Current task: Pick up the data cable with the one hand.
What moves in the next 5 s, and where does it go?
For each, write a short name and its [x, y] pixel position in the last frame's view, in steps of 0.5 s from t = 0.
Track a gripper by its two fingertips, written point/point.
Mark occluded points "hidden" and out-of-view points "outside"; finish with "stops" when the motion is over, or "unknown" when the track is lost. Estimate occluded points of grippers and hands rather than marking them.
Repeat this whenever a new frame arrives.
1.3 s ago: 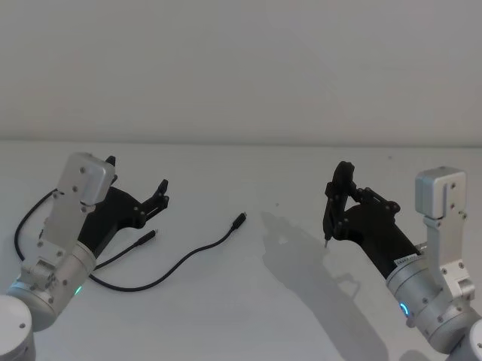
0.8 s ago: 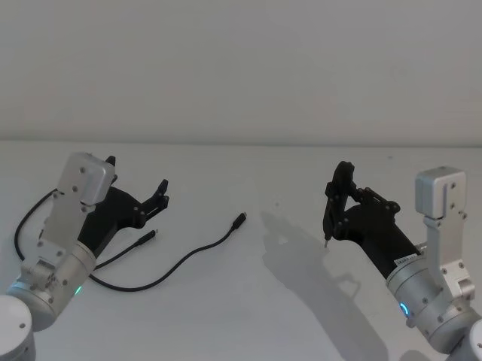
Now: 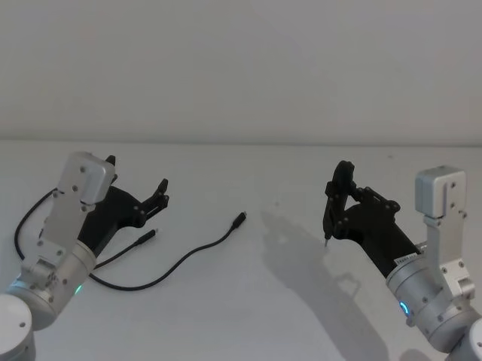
black screwdriver: [337, 199] [337, 196] [337, 196] [337, 196] [321, 186] [306, 176] [294, 170] [283, 167] [273, 164] [266, 164] [264, 164]
robot's left gripper: [114, 155]/[163, 179] [114, 155]/[163, 179] [114, 155]/[163, 179] [116, 155]/[165, 179] [142, 160]/[186, 188] [172, 178]/[208, 212] [191, 201]/[220, 238] [191, 208]/[219, 245] [193, 218]/[222, 254] [188, 227]/[217, 262] [185, 230]/[215, 263]
robot's right gripper: [330, 182]/[344, 178] [330, 182]/[344, 178] [330, 182]/[344, 178] [330, 182]/[344, 178] [319, 169]/[333, 165] [300, 157]/[313, 153] [289, 150]/[302, 146] [280, 143]/[293, 139] [268, 144]/[281, 140] [258, 148]/[270, 143] [257, 147]/[269, 142]

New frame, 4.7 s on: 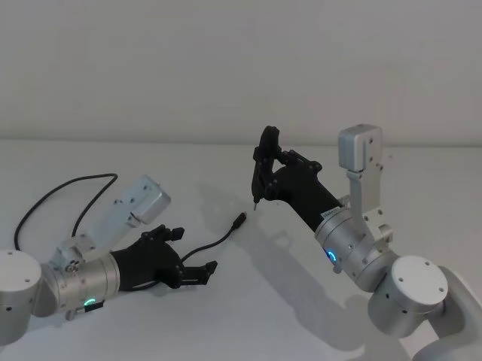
black screwdriver: [264, 164] [264, 164] [263, 165] [254, 160] [251, 159] [254, 162] [253, 165] [251, 168] [248, 167] stops
robot's left gripper: [184, 229]/[215, 262] [186, 229]/[217, 262] [191, 231]/[217, 258] [199, 239]/[210, 251] [202, 244]/[204, 246] stops
robot's right gripper: [257, 147]/[269, 143] [257, 148]/[270, 143] [256, 149]/[269, 144] [246, 147]/[258, 142] [244, 145]/[256, 141] [249, 150]/[261, 145] [247, 151]/[258, 147] [244, 153]/[256, 149] [241, 150]/[252, 146] stops

